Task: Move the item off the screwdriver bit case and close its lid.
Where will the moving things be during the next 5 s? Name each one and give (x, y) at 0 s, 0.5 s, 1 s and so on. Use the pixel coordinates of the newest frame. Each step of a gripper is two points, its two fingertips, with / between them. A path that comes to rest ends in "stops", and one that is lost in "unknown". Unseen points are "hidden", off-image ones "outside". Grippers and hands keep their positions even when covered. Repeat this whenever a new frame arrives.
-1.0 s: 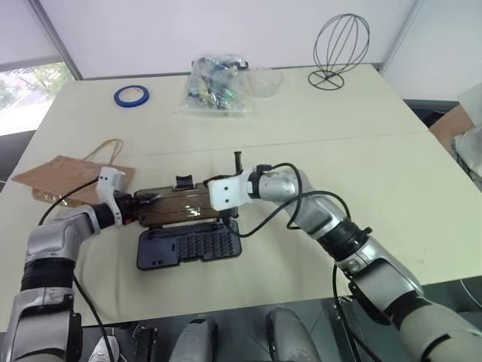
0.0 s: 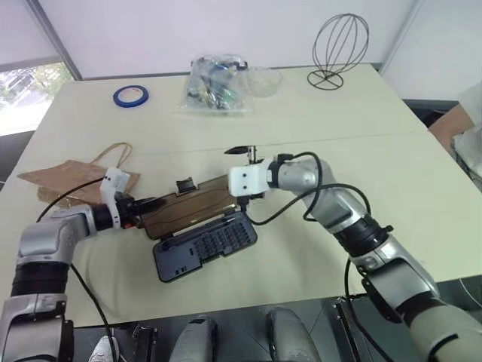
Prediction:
black screwdriver bit case: (198, 226) (199, 226) (203, 237) (209, 242) (209, 242) (209, 242) (209, 242) (209, 242) (209, 241) stops
left gripper: (166, 200)/(163, 204) (171, 196)/(168, 200) (172, 218)/(170, 222) (185, 207)/(182, 211) (200, 197)/(198, 200) (218, 207)/(216, 209) (223, 210)/(220, 212) (222, 211)/(220, 213) (222, 211)/(219, 213) (219, 209)/(216, 211) (213, 212)/(211, 214)
right gripper: (224, 152)/(225, 192) (255, 137)/(253, 174) (287, 127)/(274, 164) (289, 153)/(277, 174) (271, 199)/(264, 209) (242, 251)/(241, 255) (230, 260)/(230, 263) (227, 258)/(226, 261) (224, 257)/(224, 260) (223, 255)/(223, 258) (221, 254)/(221, 257)

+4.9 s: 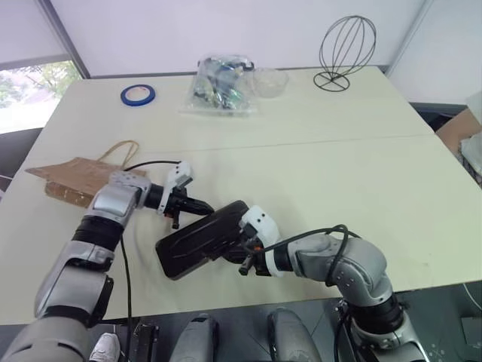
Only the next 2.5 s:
left gripper: (214, 211)/(212, 213) (209, 214)/(207, 216) (206, 217)/(204, 219) (204, 217)/(202, 219) (205, 208)/(202, 210) (198, 201)/(196, 204)
right gripper: (222, 254)/(222, 257) (217, 254)/(217, 257) (214, 256)/(215, 259) (211, 257)/(212, 260) (249, 243)/(248, 246) (286, 220)/(285, 223)

